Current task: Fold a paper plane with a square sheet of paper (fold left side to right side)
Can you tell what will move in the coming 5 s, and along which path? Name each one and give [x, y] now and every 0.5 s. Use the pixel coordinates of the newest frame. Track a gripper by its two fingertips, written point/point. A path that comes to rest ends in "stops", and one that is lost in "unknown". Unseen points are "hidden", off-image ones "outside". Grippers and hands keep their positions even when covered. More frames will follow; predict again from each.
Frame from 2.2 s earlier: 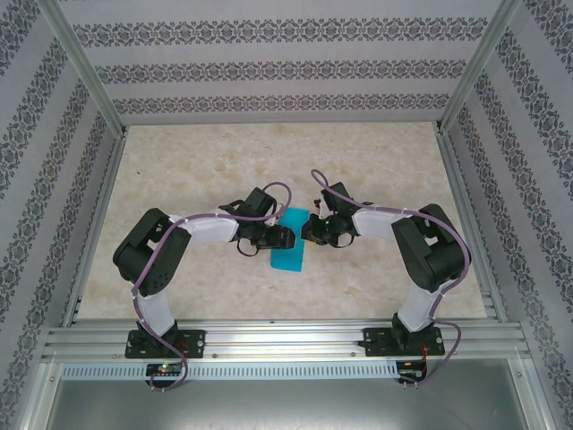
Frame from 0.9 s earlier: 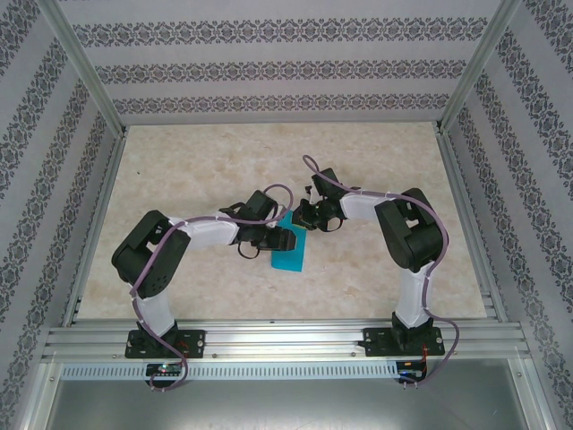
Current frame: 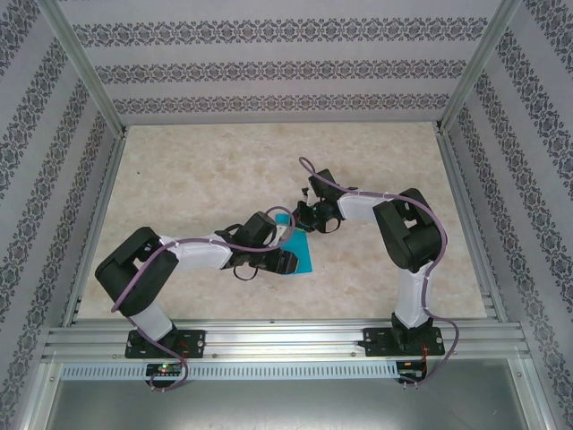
robot's left gripper: [281, 264]/[295, 267] [285, 273]/[299, 277] [280, 272]/[295, 275] [288, 259]/[302, 260] [290, 260]/[303, 261] [290, 260]/[303, 261] [290, 260]/[303, 260] [289, 259]/[303, 259] [294, 248]/[309, 248] [289, 249]/[305, 249] [283, 240]/[298, 238]
robot's right gripper: [291, 226]/[293, 227] [291, 227]/[292, 227] [291, 227]/[292, 227] [291, 227]/[292, 227] [291, 224]/[293, 226] [314, 207]/[318, 209] [314, 262]/[315, 262] stops

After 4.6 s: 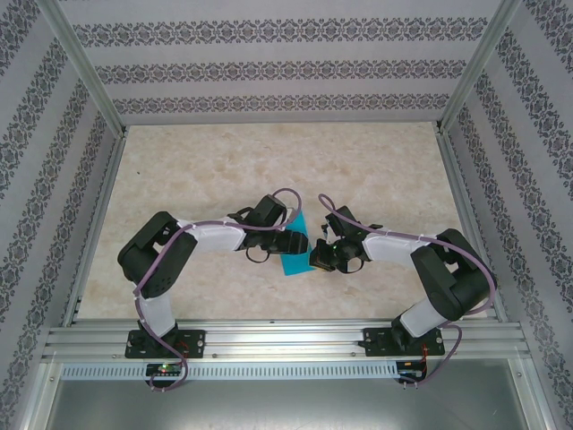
robot's left gripper: [288, 248]/[304, 248] [282, 236]/[297, 234] [271, 217]/[286, 213] [282, 229]/[295, 227] [286, 224]/[300, 222] [284, 221]/[297, 220] [283, 212]/[296, 209] [265, 186]/[279, 183] [279, 249]/[293, 249] [285, 255]/[298, 254] [286, 257]/[299, 256]
robot's right gripper: [311, 265]/[312, 266] [310, 264]/[311, 265] [311, 264]/[312, 265] [311, 264]/[312, 265] [311, 265]/[312, 265] [311, 264]/[312, 265] [311, 264]/[312, 264] [309, 240]/[318, 242] [317, 232]/[326, 235] [314, 248]/[323, 251] [314, 249]/[323, 252]

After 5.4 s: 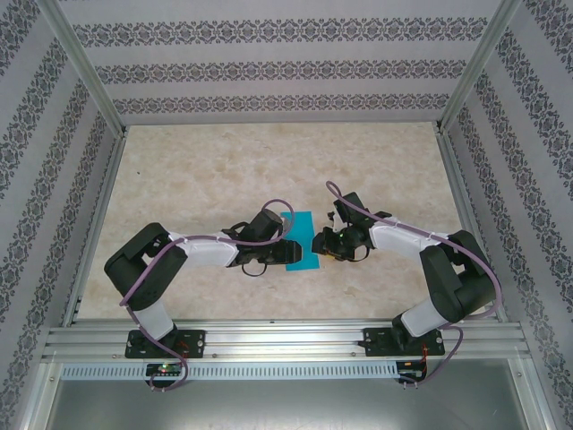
robot's left gripper: [285, 257]/[299, 256] [285, 257]/[299, 256] [285, 257]/[299, 256] [285, 257]/[299, 256] [285, 257]/[299, 256] [285, 257]/[299, 256] [285, 257]/[299, 256] [285, 257]/[299, 256] [285, 253]/[301, 258] [303, 258]/[321, 270] [304, 257]/[324, 271]
robot's right gripper: [313, 252]/[322, 255] [313, 258]/[321, 262] [312, 261]/[319, 264] [312, 262]/[319, 265] [310, 261]/[316, 264] [305, 256]/[313, 260] [305, 246]/[312, 250] [304, 236]/[310, 241] stops

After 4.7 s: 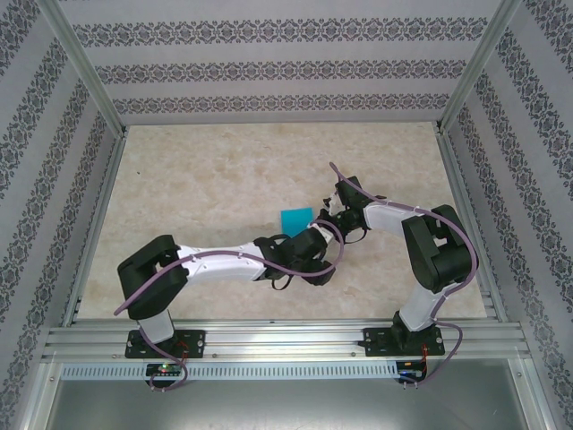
robot's left gripper: [307, 256]/[327, 270] [303, 257]/[320, 271] [302, 259]/[312, 267] [306, 262]/[309, 265] [304, 262]/[306, 263] [302, 260]/[304, 261] [303, 259]/[306, 260] [301, 258]/[304, 260] [299, 257]/[301, 258] [294, 256]/[296, 257] [291, 254]/[294, 255]
robot's right gripper: [307, 238]/[307, 238] [307, 238]/[307, 238] [307, 238]/[307, 239] [307, 240]/[308, 240] [311, 227]/[318, 232] [328, 231]/[333, 236] [327, 253]/[328, 254] [315, 261]/[316, 261] [316, 266]/[317, 266] stops

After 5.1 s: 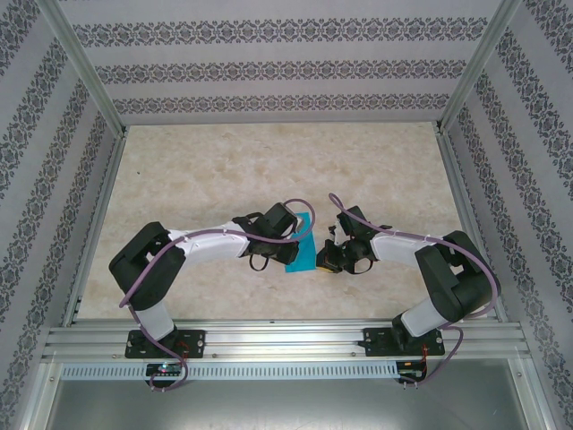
robot's right gripper: [316, 267]/[317, 267] [316, 267]/[317, 268] [316, 267]/[317, 268] [315, 267]/[316, 268] [315, 267]/[316, 268] [315, 267]/[316, 268] [315, 267]/[316, 268] [314, 267]/[315, 268] [315, 267]/[317, 268] [310, 245]/[311, 246] [301, 244]/[303, 245]

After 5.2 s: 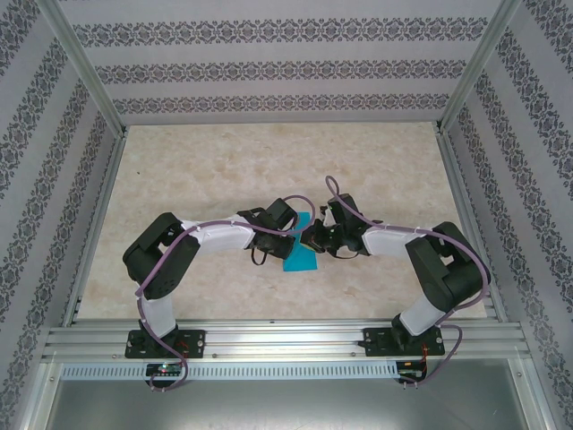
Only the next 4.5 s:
robot's left gripper: [284, 249]/[286, 250] [284, 249]/[286, 250] [284, 249]/[286, 250] [284, 249]/[286, 250] [282, 248]/[288, 250] [281, 241]/[289, 244] [292, 256]/[300, 258] [290, 261]/[298, 263] stops

